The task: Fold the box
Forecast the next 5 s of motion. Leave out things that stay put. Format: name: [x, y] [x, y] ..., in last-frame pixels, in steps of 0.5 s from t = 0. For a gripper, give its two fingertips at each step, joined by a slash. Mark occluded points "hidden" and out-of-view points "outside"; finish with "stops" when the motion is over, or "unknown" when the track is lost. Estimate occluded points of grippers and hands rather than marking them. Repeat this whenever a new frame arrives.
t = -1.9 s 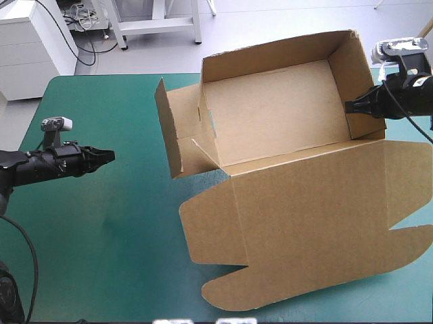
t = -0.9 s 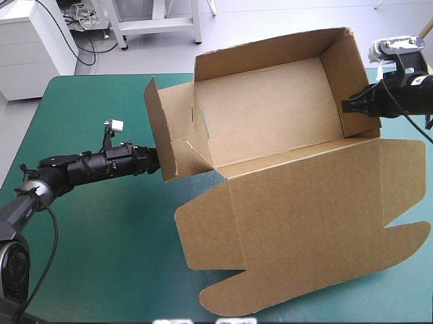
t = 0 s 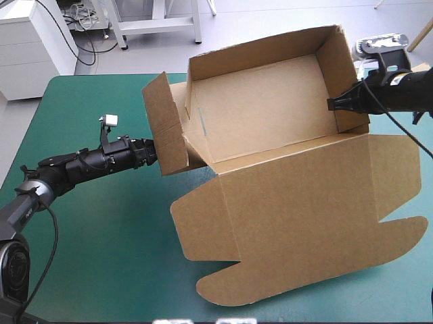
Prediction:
brown cardboard box: [285, 168] [278, 167] [271, 165] [267, 154] [260, 145] [260, 159] [259, 173] [257, 188] [251, 203] [250, 208] [249, 209]
left gripper: [184, 142]/[185, 147] [175, 137]/[180, 143] [175, 129]/[188, 134] [186, 116]/[199, 115] [188, 110]/[198, 107] [189, 118]/[197, 117] [190, 127]/[195, 127] [190, 137]/[194, 138] [188, 149]/[192, 150] [186, 153]/[198, 156] [176, 143]/[211, 152]
right gripper: [339, 104]/[344, 103] [316, 107]/[320, 106] [303, 106]/[308, 106] [302, 100]/[307, 99] [301, 95]/[305, 94] [302, 105]/[306, 105] [303, 116]/[308, 116] [302, 128]/[307, 128] [295, 145]/[299, 145] [290, 152]/[301, 151] [276, 152]/[310, 146]

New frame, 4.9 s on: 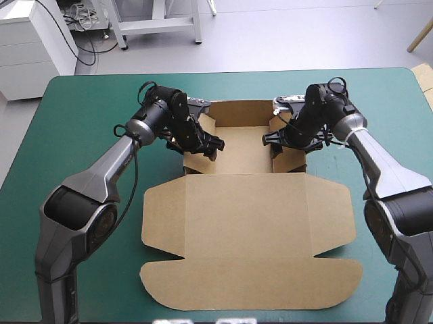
brown cardboard box: [249, 210] [249, 208] [248, 207] [248, 207] [248, 207] [250, 208] [255, 211] [275, 206] [328, 186] [372, 170] [372, 176]
left gripper: [176, 148]/[214, 159] [178, 128]/[204, 135] [167, 108]/[185, 114] [136, 111]/[152, 118] [125, 168]/[137, 178] [122, 217]/[135, 229] stops
right gripper: [274, 156]/[309, 150] [280, 142]/[311, 136] [290, 130]/[315, 124] [302, 125]/[321, 119] [297, 129]/[320, 123] [287, 135]/[310, 131] [288, 138]/[300, 136] [310, 135]/[315, 134] [374, 121]/[378, 121] [427, 109]/[432, 110] [421, 116]/[432, 120]

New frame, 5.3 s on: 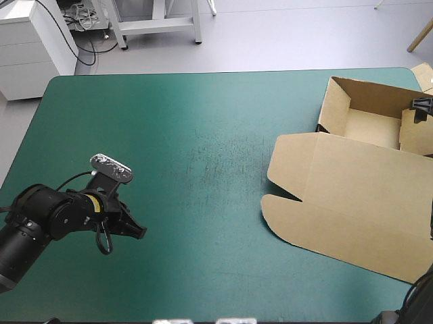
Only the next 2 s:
left gripper: [123, 217]/[136, 229] [123, 217]/[136, 230] [121, 217]/[134, 232] [112, 243]/[119, 265] [110, 260]/[117, 279]
right gripper: [417, 122]/[432, 127] [428, 86]/[432, 92] [397, 96]/[419, 98] [343, 181]/[368, 175] [347, 256]/[383, 247]

